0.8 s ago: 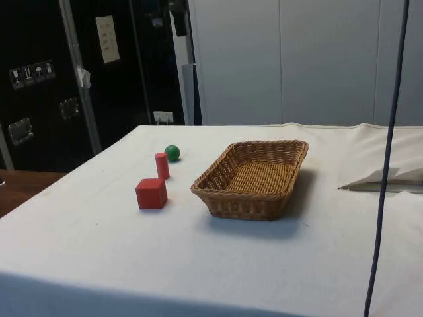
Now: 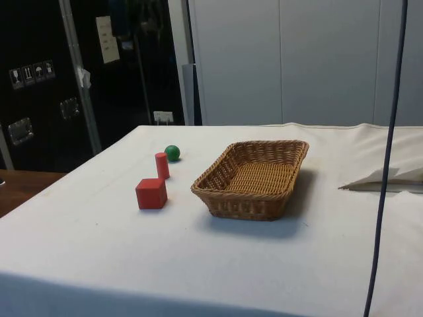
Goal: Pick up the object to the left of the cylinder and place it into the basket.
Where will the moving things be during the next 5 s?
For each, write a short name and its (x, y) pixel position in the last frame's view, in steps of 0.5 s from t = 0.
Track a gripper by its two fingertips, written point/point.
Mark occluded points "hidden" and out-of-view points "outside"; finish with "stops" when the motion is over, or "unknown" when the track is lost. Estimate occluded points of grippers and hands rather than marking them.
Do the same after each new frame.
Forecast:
red cube: (151, 193) (151, 193) (151, 193) (151, 193) (151, 193) (151, 193) (151, 193) (152, 191) (152, 185) (155, 165) (171, 153)
robot gripper: (130, 65)/(151, 57) (128, 98)/(148, 87) (129, 126)/(146, 110) (132, 153)/(147, 134) (142, 171)/(155, 152) (145, 184)/(157, 165) (145, 197)/(157, 177) (147, 199)/(157, 181) (149, 195)/(156, 181) (152, 174)/(158, 161) (169, 162)/(174, 150)

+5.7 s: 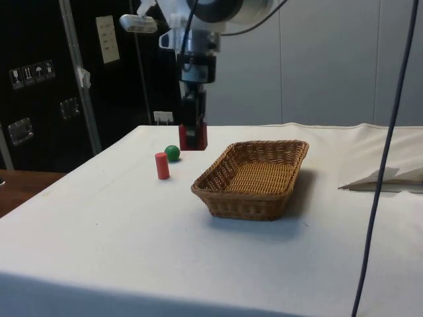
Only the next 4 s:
red cube: (193, 137) (212, 135) (230, 138) (241, 147) (248, 158) (255, 168) (257, 170) stops
robot gripper: (192, 146)/(195, 135) (212, 144)/(213, 133) (232, 148)/(230, 136) (243, 156)/(240, 143) (251, 164)/(246, 150) (258, 173)/(253, 158) (248, 165)/(243, 151) (233, 154)/(231, 139) (225, 147)/(223, 132)

